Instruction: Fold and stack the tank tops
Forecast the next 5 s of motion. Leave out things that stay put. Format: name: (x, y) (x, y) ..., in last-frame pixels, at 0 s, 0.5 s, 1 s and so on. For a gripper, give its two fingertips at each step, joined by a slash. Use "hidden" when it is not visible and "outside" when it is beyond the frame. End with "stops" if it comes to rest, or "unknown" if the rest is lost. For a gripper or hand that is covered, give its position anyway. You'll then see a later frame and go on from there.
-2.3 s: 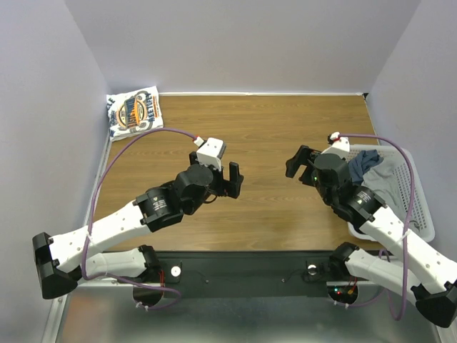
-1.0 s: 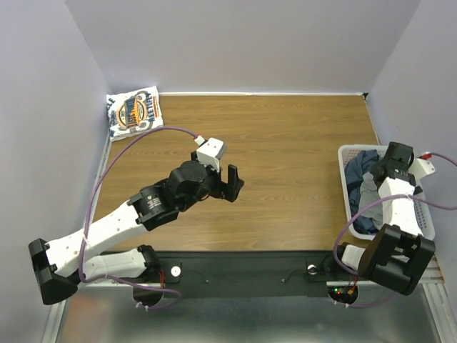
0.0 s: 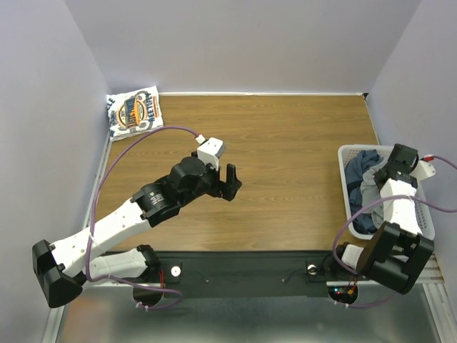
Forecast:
grey tank top: (385, 191) (366, 162) (302, 146) (255, 161) (248, 168) (245, 172) (245, 171) (245, 164) (242, 132) (237, 89) (232, 130)
robot's left gripper: (218, 173)/(241, 183) (203, 161)/(227, 166) (183, 144)/(207, 141) (178, 151)/(198, 144) (199, 196)/(212, 190) (213, 188)/(226, 182) (215, 175)/(219, 173) (202, 158)/(204, 157) (190, 100)/(192, 99) (195, 44)/(197, 43) (208, 147)/(217, 142)
robot's right gripper: (383, 182)/(383, 182) (381, 88)/(381, 88) (275, 60)/(275, 60) (232, 154)/(250, 154) (245, 163)/(261, 163) (232, 167)/(247, 165) (240, 162)/(241, 162) (256, 139)/(256, 139) (266, 90)/(266, 90) (283, 45)/(283, 45) (279, 154)/(290, 156)

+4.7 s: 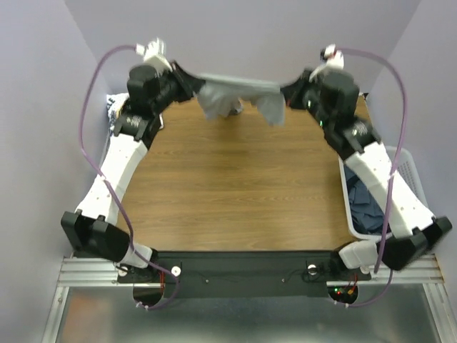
grey tank top: (239, 96) (228, 148) (227, 152) (227, 152) (227, 152) (229, 153) (239, 157) (248, 161) (251, 164) stops
robot's left gripper: (201, 82)/(203, 81) (201, 148)/(216, 140) (185, 163)/(195, 155) (162, 174)/(171, 164) (163, 174)/(171, 165) (164, 174)/(172, 165) (172, 176)/(174, 174) (195, 188)/(201, 183) (215, 202)/(227, 199) (238, 209)/(250, 210) (236, 215)/(247, 216)
robot's right gripper: (285, 88)/(285, 88) (280, 155)/(300, 159) (240, 180)/(255, 179) (208, 174)/(215, 171) (202, 173)/(209, 170) (204, 181)/(211, 178) (231, 161)/(231, 161) (312, 169)/(312, 169) (311, 175)/(311, 175) (310, 171)/(310, 171) (313, 169)/(313, 169)

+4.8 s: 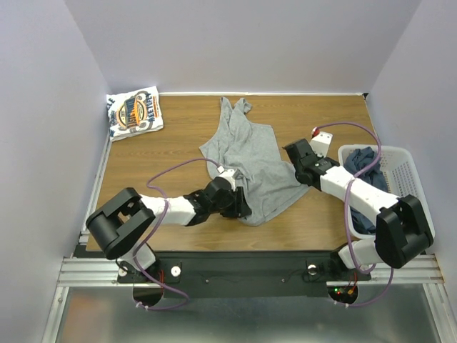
grey tank top: (251, 164) (251, 164) (251, 165) (249, 164) (242, 163) (240, 163) (239, 163) (237, 159) (241, 124) (252, 101) (252, 109)
robot's left gripper: (241, 211)/(251, 212) (238, 217)/(247, 218) (243, 224)/(248, 225) (222, 202)/(222, 202) (191, 193)/(191, 193) (182, 194)/(182, 194) (183, 193)/(183, 193) (185, 185)/(185, 185) (167, 96)/(167, 96) (151, 45)/(151, 45) (138, 7)/(138, 7)
robot's right gripper: (312, 169)/(312, 169) (314, 169)/(314, 169) (316, 165)/(316, 165) (313, 167)/(313, 167) (303, 188)/(315, 193) (302, 200)/(309, 204) (298, 201)/(306, 204) (299, 190)/(299, 190) (329, 82)/(329, 82) (382, 28)/(382, 28) outside

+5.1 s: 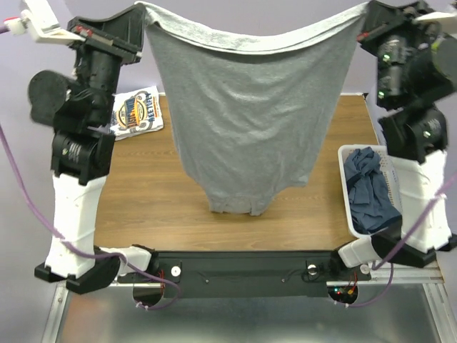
grey tank top: (251, 111) (230, 94) (238, 19) (246, 93) (240, 134) (237, 154) (238, 160) (240, 163) stops
robot's left gripper: (141, 4)/(141, 4) outside outside (181, 79)/(181, 79) (186, 171)/(186, 171) (191, 202)/(191, 202) (183, 202)/(183, 202) (184, 210)/(186, 209) (177, 214)/(190, 204) (173, 143)/(184, 135) (178, 133)/(188, 128)
robot's right gripper: outside outside outside (325, 79)/(325, 79) (309, 182)/(309, 182) (308, 205)/(308, 205) (310, 212)/(310, 212) (313, 214)/(313, 214) (310, 198)/(320, 208) (243, 197)/(247, 197) (190, 235)/(194, 233)

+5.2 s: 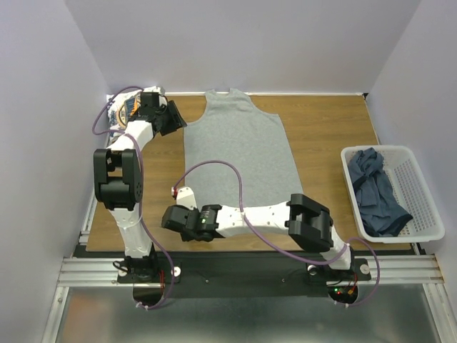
grey tank top: (241, 164) (241, 164) (241, 164) (241, 166) (241, 169) (241, 170) (241, 170) (241, 171) (229, 174) (232, 174) (238, 174)
robot's left gripper: (176, 129)/(187, 124) (178, 130)/(188, 125) (178, 130)/(188, 125) (177, 130)/(187, 124) (176, 136)/(186, 130) (176, 142)/(185, 136) (180, 141)/(187, 137) (181, 140)/(181, 140) (170, 139)/(170, 139) (180, 129)/(180, 129) (203, 123)/(203, 123)
robot's right gripper: (185, 231)/(189, 229) (186, 229)/(190, 227) (186, 231)/(192, 228) (198, 234)/(198, 234) (192, 237)/(192, 237) (197, 240)/(197, 240) (199, 240)/(199, 240) (197, 242)/(197, 242) (183, 252)/(183, 252) (200, 237)/(200, 237) (222, 235)/(222, 235)

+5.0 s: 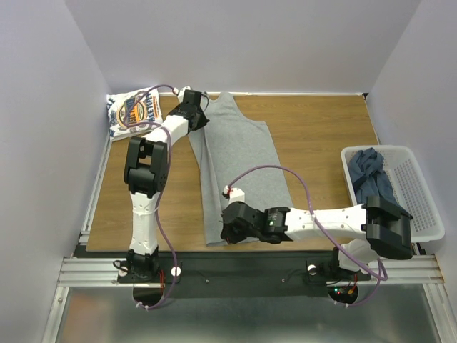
grey tank top: (239, 174) (241, 174) (241, 174) (241, 174) (241, 174) (241, 174) (241, 174) (241, 173) (236, 172) (227, 171) (224, 170)
robot's left gripper: (203, 123)/(203, 123) (212, 127)/(212, 127) (212, 128)/(213, 128) (207, 124)/(216, 120) (185, 120)/(192, 116) (190, 131)/(197, 127) (193, 131)/(194, 130) (194, 128)/(194, 128) (191, 126)/(191, 126) (183, 124)/(188, 122) (177, 108)/(189, 103)
robot's right gripper: (222, 235)/(222, 235) (232, 238)/(232, 238) (234, 238)/(235, 238) (232, 233)/(243, 231) (207, 230)/(218, 226) (207, 239)/(216, 234) (210, 241)/(213, 240) (215, 243)/(216, 242) (194, 243)/(195, 242) (182, 245)/(188, 241) (195, 210)/(211, 203)

